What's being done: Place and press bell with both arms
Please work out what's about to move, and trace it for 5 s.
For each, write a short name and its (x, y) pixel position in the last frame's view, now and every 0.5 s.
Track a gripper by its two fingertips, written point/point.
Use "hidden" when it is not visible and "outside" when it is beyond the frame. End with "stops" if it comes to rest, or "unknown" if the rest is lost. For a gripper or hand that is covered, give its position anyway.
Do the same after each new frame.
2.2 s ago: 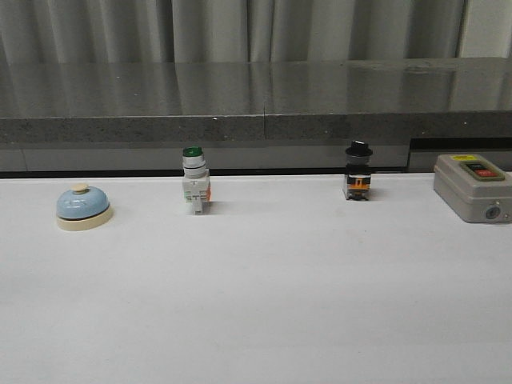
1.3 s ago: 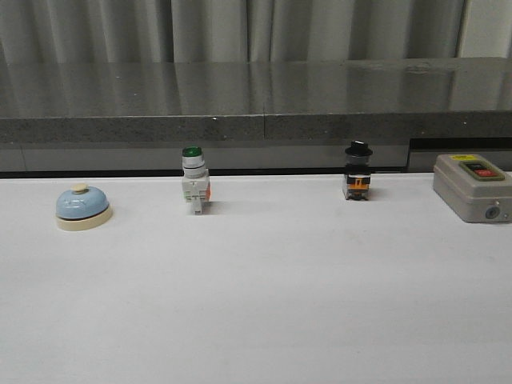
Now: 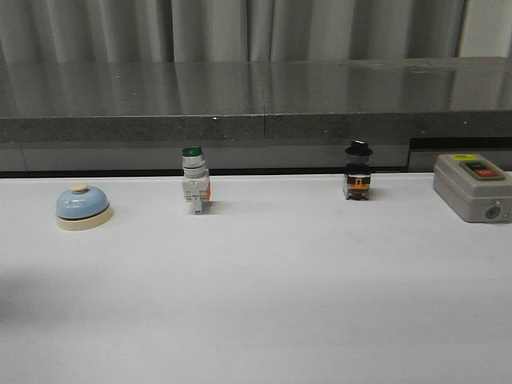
blue bell with cream base: (83, 208) (83, 208) (83, 208) (83, 208) (82, 208) (86, 189) (103, 144) (210, 210) (270, 266) (271, 281) (272, 281)
robot's left gripper: outside outside/(16, 106) (43, 158)/(101, 159) (58, 183)/(111, 186) (55, 208)/(108, 211) (59, 213)/(97, 215) (85, 146)/(125, 149) (217, 202)/(259, 216) (252, 272)/(295, 296) (250, 271)/(302, 300) (250, 203)/(306, 222)

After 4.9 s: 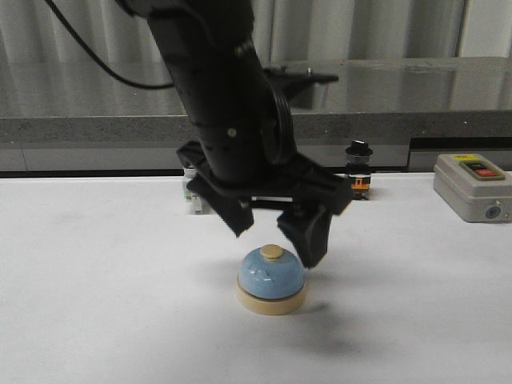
robot's left gripper: (255, 237)/(310, 261) (74, 109)/(132, 113) outside outside stops

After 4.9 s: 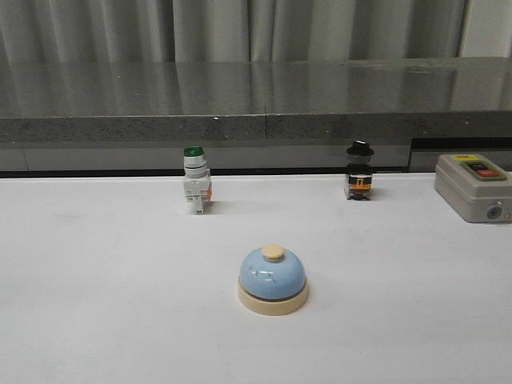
robot's right gripper: outside outside outside outside (347, 205)/(347, 205) (270, 225)/(270, 225) (269, 246)/(269, 246) (277, 193)/(277, 193) (451, 73)/(451, 73) outside outside

